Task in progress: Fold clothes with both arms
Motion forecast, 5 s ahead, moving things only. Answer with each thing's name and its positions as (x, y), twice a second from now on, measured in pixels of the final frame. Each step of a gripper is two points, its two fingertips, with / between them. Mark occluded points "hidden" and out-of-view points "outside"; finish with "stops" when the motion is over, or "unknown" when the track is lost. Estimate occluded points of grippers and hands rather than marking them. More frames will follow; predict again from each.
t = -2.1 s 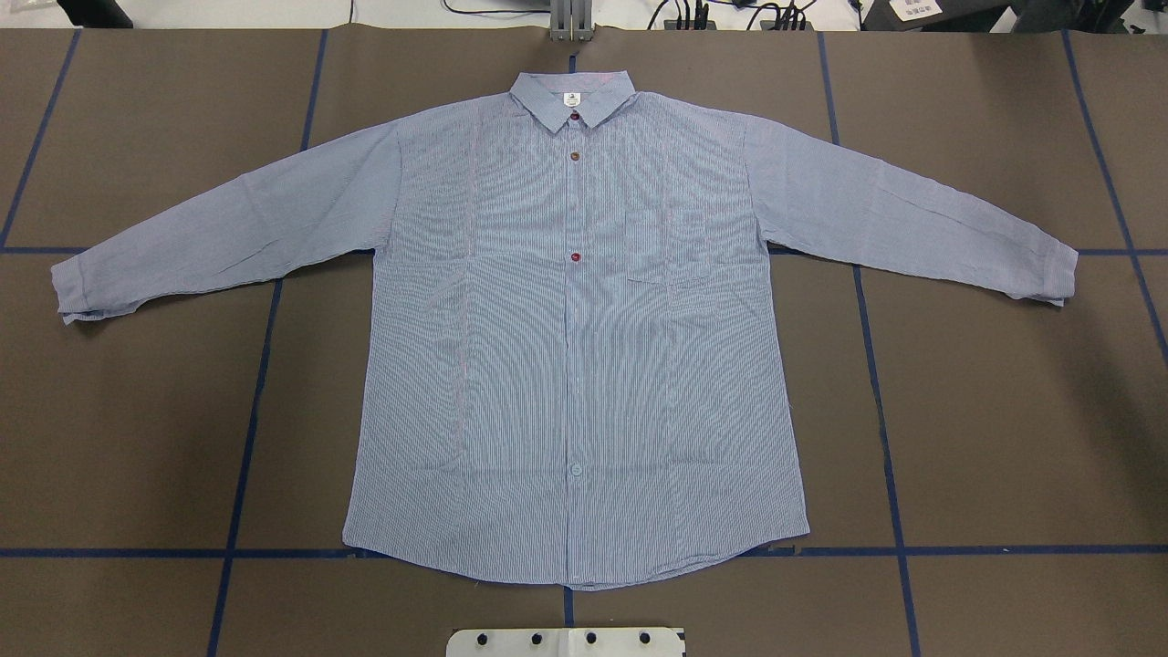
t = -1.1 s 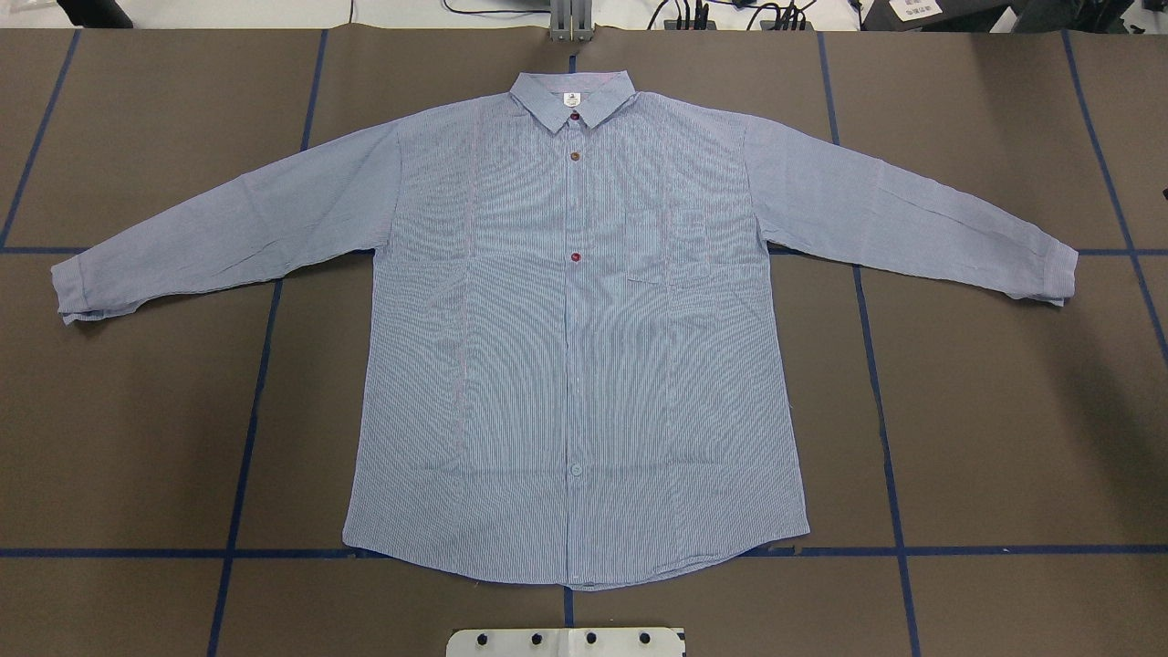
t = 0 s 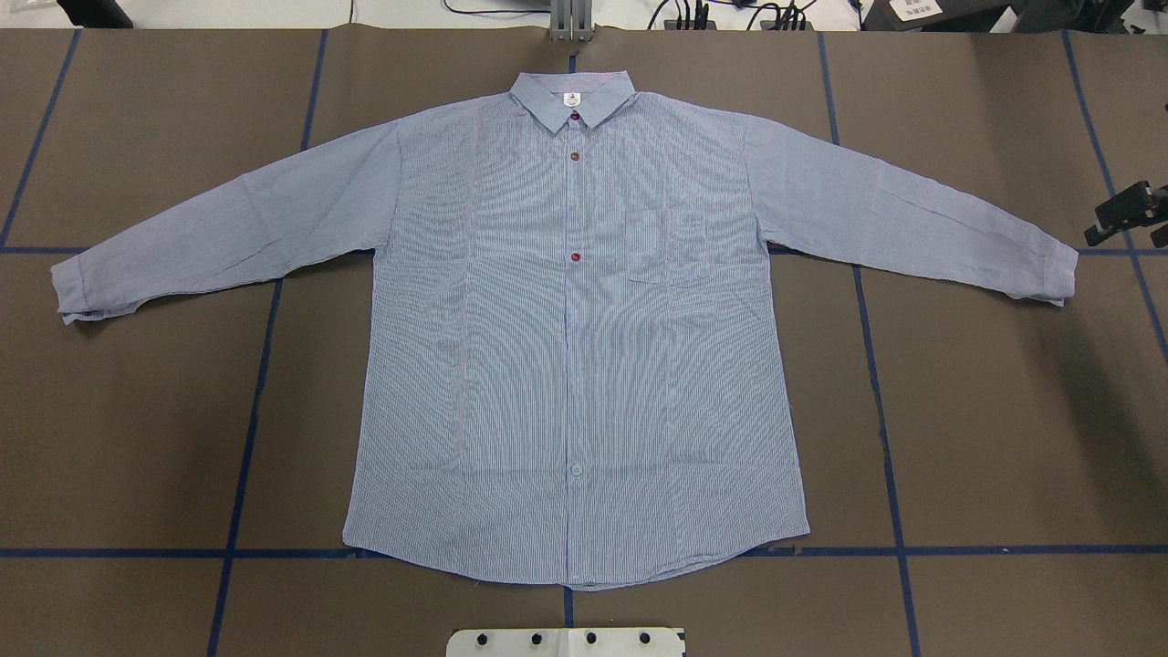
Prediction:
light blue striped shirt: (571, 318) (571, 318) (571, 318) (571, 318) (571, 318) (572, 318) (574, 318) (576, 319) (572, 319) (559, 320) (546, 322)
robot's right gripper: (1092, 240)/(1153, 241) (1050, 248)/(1106, 262) (1052, 257)/(1107, 277) (1039, 269)/(1093, 289) (1037, 277)/(1091, 297) (1039, 285)/(1084, 302) (1047, 291)/(1071, 300) (1050, 287)/(1052, 287) (1013, 231)/(1014, 232) (886, 148)/(888, 149) (676, 157)/(678, 158)

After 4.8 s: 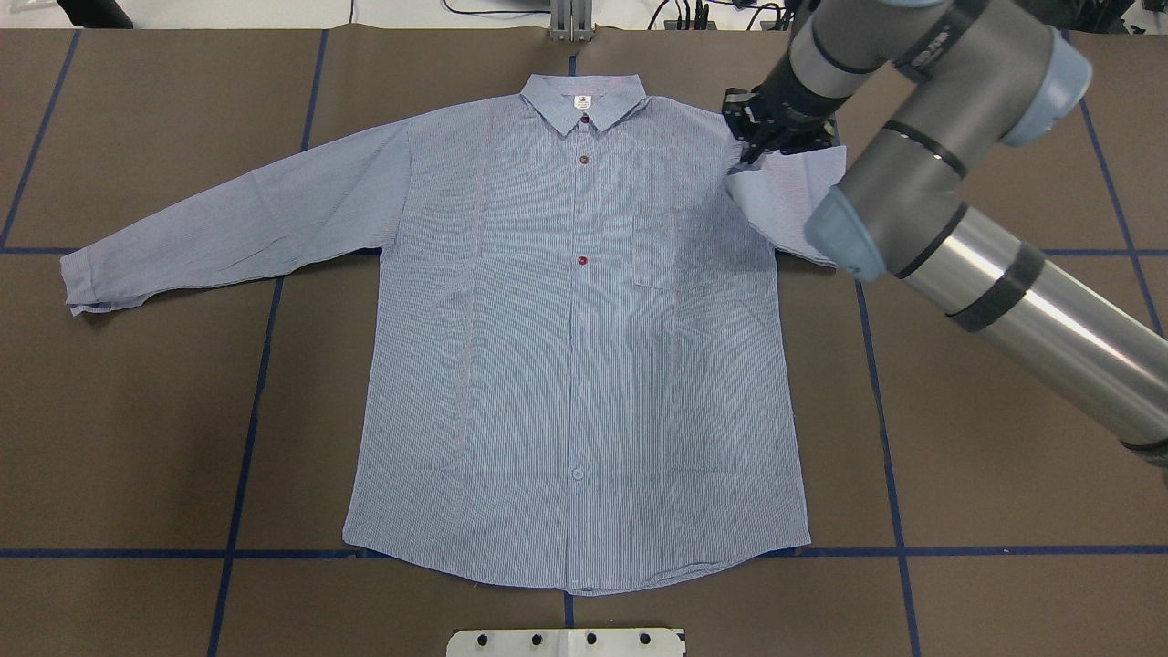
robot's left gripper: outside outside outside outside outside outside outside outside/(51, 226) (33, 249)/(85, 240) (22, 278)/(66, 269) (43, 295)/(84, 287)
robot's right gripper: (745, 155)/(746, 156) (592, 154)/(594, 154) (540, 160)/(542, 160) (518, 164)/(520, 165) (501, 164)/(518, 169) (444, 128)/(504, 152) (466, 117)/(533, 151) (521, 144)/(587, 178) (537, 152)/(603, 185) stops

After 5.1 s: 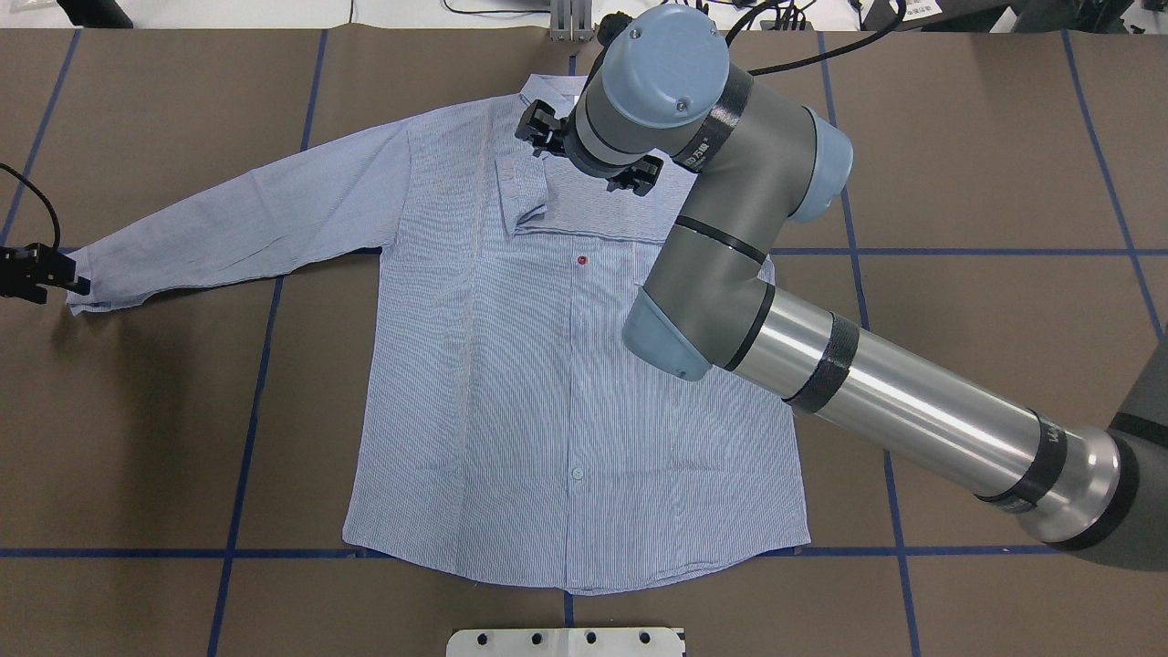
light blue striped shirt: (537, 325) (537, 325) (538, 325) (545, 325) (558, 327) (570, 331) (578, 339) stops
robot's left gripper: (46, 297)/(87, 289) (62, 303)/(92, 297) (85, 296)/(88, 296) (153, 246)/(154, 246) (283, 121)/(284, 120) (420, 69)/(421, 69) (569, 121)/(570, 121) (627, 137)/(628, 136) (656, 160)/(657, 159) (690, 164)/(694, 163) (668, 161)/(722, 130)
robot's right gripper: (541, 151)/(608, 182) (542, 151)/(609, 183) (542, 151)/(609, 182) (580, 157)/(647, 189) (652, 143)/(717, 175) (774, 128)/(839, 156) (822, 149)/(887, 178) (830, 151)/(895, 180) (838, 158)/(904, 185) (864, 179)/(930, 205) (880, 194)/(948, 221)

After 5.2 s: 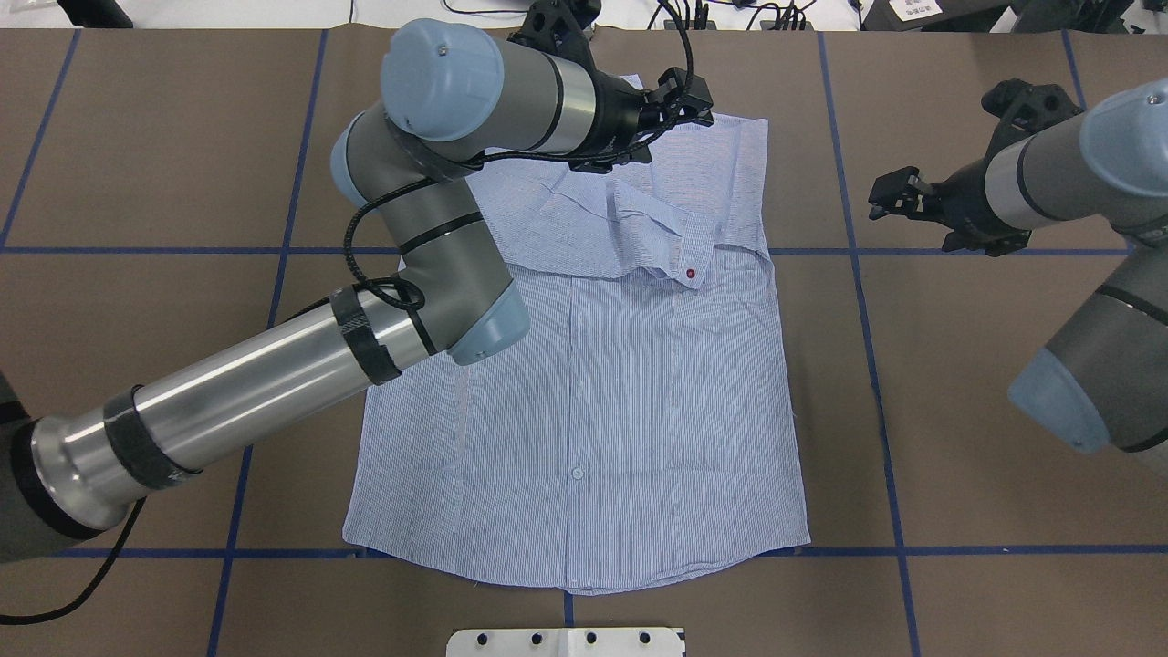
robot's left gripper: (648, 153)/(704, 119) (542, 152)/(593, 122) (489, 147)/(539, 126) (481, 149)/(530, 131) (467, 154)/(516, 136) (460, 157)/(509, 140) (460, 157)/(508, 139) (459, 157)/(508, 139) (458, 161)/(507, 143) (438, 266)/(490, 246) (393, 450)/(454, 423)
robot's right gripper: (873, 214)/(939, 243) (786, 306)/(847, 345) (733, 429)/(790, 479) (771, 475)/(819, 524) (767, 481)/(807, 526) (772, 487)/(813, 532) (778, 499)/(817, 543) (789, 511)/(812, 536) (795, 525)/(796, 526) (800, 527)/(801, 528) (809, 518)/(810, 519)

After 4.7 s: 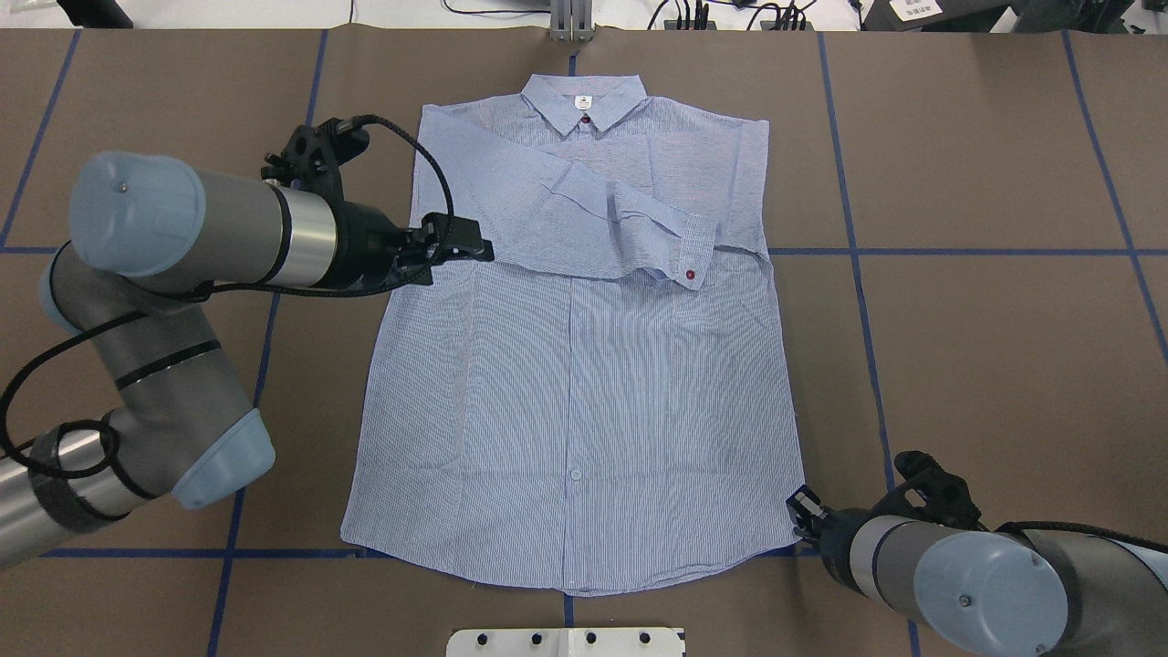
robot's left gripper: (414, 332)/(473, 310) (385, 496)/(446, 467) (348, 555)/(406, 524) (329, 554)/(381, 526) (327, 559)/(379, 532) (326, 558)/(377, 532) (327, 554)/(377, 529) (338, 551)/(382, 529) (349, 541)/(379, 526) (366, 524)/(367, 524) (357, 536)/(358, 535)

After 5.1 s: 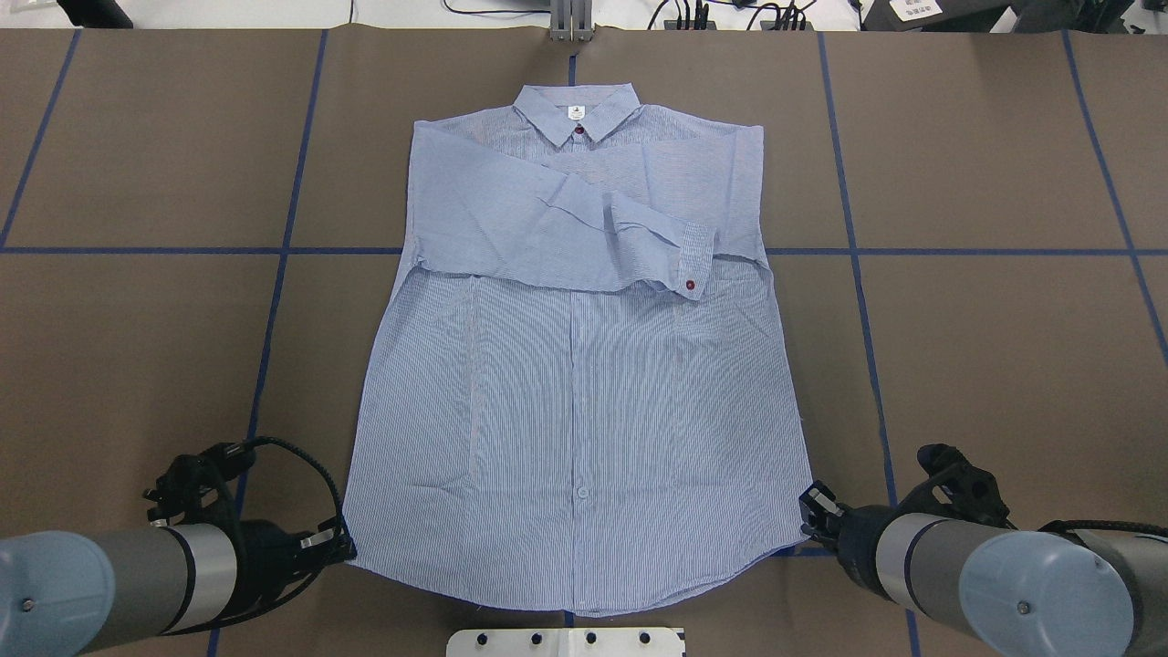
light blue striped shirt: (579, 361) (570, 419) (573, 429) (572, 386) (569, 340) (566, 313) (567, 307) (561, 294) (559, 287) stops
robot's left gripper: (351, 548)/(352, 547) (337, 631)/(338, 631) (332, 638)/(333, 637) (316, 531)/(317, 531) (293, 448)/(293, 447) (304, 362)/(305, 361) (349, 275)/(350, 274) (355, 226)/(356, 225) (351, 214)/(351, 213) (355, 202)/(361, 196) (354, 200)/(369, 185)
robot's right gripper: (810, 526)/(810, 527) (839, 567)/(840, 568) (866, 558)/(867, 560) (870, 460)/(871, 462) (819, 365)/(820, 367) (806, 297)/(806, 299) (791, 251)/(792, 252) (763, 200)/(763, 201) (746, 182)/(747, 183) (740, 173)/(741, 174) (737, 160)/(742, 168)

